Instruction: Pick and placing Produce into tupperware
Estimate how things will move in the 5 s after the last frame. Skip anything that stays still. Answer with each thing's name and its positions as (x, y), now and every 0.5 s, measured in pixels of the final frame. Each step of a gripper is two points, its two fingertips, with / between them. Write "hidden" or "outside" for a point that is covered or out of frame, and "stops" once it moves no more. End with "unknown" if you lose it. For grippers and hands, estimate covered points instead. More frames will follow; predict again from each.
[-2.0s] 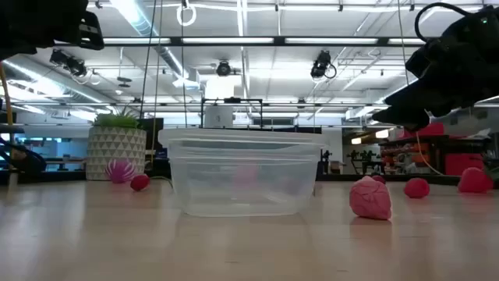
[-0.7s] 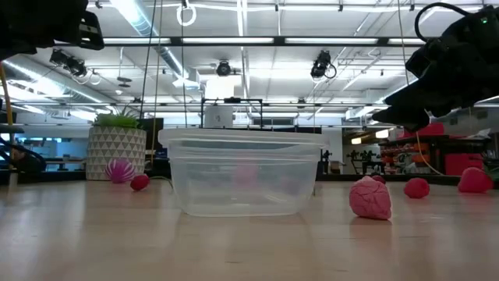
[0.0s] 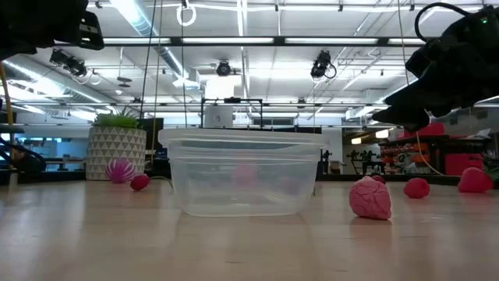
robot's left gripper: outside outside outside (116, 6)/(111, 8) (133, 34)/(133, 34) (133, 34)/(133, 34) (133, 34)/(133, 34) (135, 51)/(135, 51) stops
robot's right gripper: (385, 101)/(372, 117) (385, 97)/(372, 116) (373, 44)/(363, 59) (367, 67)/(362, 78) (368, 60)/(362, 80) (360, 87)/(360, 107) (363, 103)/(376, 119) (432, 123)/(450, 130) (476, 140)/outside outside outside

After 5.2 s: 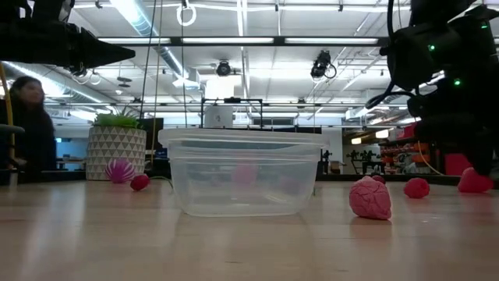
red strawberry: (476, 180) (476, 180) (476, 180) (476, 180) (468, 180) (358, 128) (280, 96) (216, 73) (202, 104) (216, 158) (216, 178)
robot's right gripper: (487, 175)/outside (490, 176)/outside (495, 174)/outside outside outside (376, 136)/(376, 136) (264, 46)/(264, 46) (234, 81)/(234, 81) (244, 133)/(244, 133) (249, 150)/(249, 150) (250, 172)/(251, 172)

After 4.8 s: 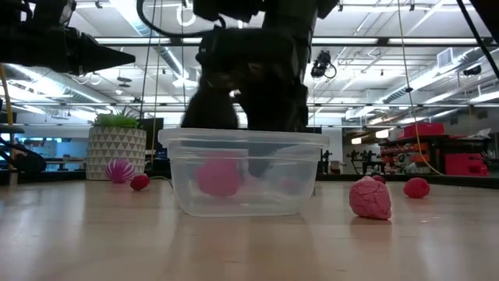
red strawberry: (219, 177) (212, 180) stops
dark red cherry: (140, 183) (140, 183) (140, 183) (140, 183) (140, 183) (140, 183) (140, 183) (140, 183) (140, 183) (140, 183) (157, 155)
robot's left gripper: (135, 59)/(135, 59) (135, 60)/(135, 60) (135, 64)/(134, 63) (136, 87)/(136, 86) (162, 19)/(162, 20) outside (158, 100)/(155, 99) (161, 153)/(154, 155) (169, 177)/(162, 180) (167, 185)/(164, 187) (173, 175)/(173, 175)
robot's right gripper: (254, 173)/(254, 173) (245, 170)/(248, 172) (232, 128)/(235, 132) (222, 82)/(224, 81) (302, 12)/(305, 12) (352, 40)/(357, 39) (351, 64)/(356, 62) stops

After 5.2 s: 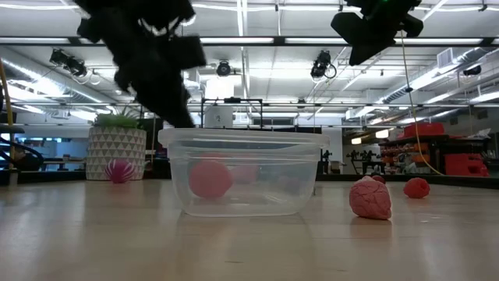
dark red cherry: (168, 137) (216, 101) (244, 172) (248, 183) (239, 184) stops
robot's left gripper: (198, 135)/(198, 135) (244, 81)/(244, 81) (264, 152)/(264, 152) (262, 155)/(262, 154) (260, 112)/(260, 110) (229, 138)/(230, 137) (218, 183)/(221, 185) (222, 183)/(223, 183) (237, 138)/(238, 137) (229, 138)/(227, 136) (241, 134)/(239, 135)

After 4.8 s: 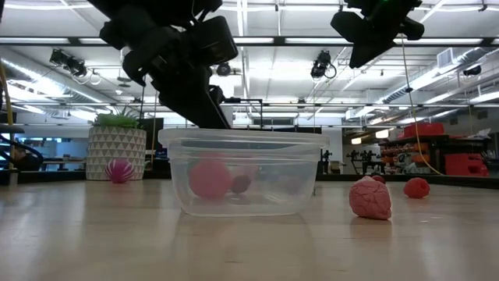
red strawberry: (211, 180) (211, 180) (211, 180) (211, 180) (211, 180) (211, 180) (211, 180) (211, 180) (211, 180) (221, 181) (232, 183)
dark red cherry: (241, 184) (243, 185) (243, 185) (243, 185) (243, 185) (243, 185) (243, 185) (243, 185) (243, 185) (265, 189) (277, 192)
red strawberry: (245, 174) (245, 174) (245, 174) (245, 174) (245, 174) (246, 173) (249, 172) (251, 170) (252, 151) (244, 137) (246, 131)
clear plastic tupperware: (243, 171) (243, 171) (243, 171) (243, 171) (243, 171) (243, 171) (243, 171) (243, 171) (243, 171) (226, 172) (213, 172)
robot's left gripper: (233, 139)/(229, 136) (237, 135)/(237, 140) (238, 136)/(231, 146) (255, 124)/(253, 130) (253, 134)/(248, 135) (250, 153)/(241, 159) (247, 164)/(238, 170) (250, 172)/(242, 178) (250, 154)/(242, 158) (250, 137)/(231, 137) (250, 123)/(236, 132)

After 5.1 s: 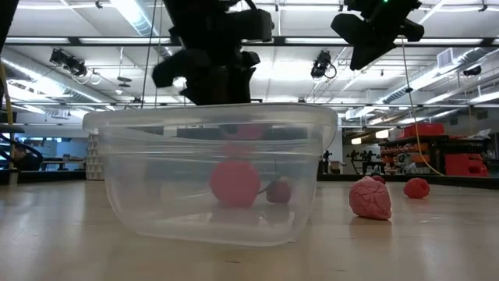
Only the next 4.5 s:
red strawberry: (235, 183) (235, 183) (235, 183) (232, 184) (221, 184) (210, 185) (200, 185) stops
dark red cherry: (278, 192) (278, 192) (278, 192) (279, 192) (283, 192) (286, 192) stops
red strawberry: (246, 130) (249, 84) (252, 108) (263, 123) (259, 140) (256, 157) (253, 171) stops
robot's left gripper: (249, 120)/(235, 129) (254, 84)/(232, 82) (265, 119)/(245, 113) (268, 123)/(251, 117) (266, 121)/(245, 114) (282, 110)/(255, 100) (200, 124)/(190, 139) (102, 128)/(92, 140) (114, 118)/(116, 120) (121, 129)/(124, 131)

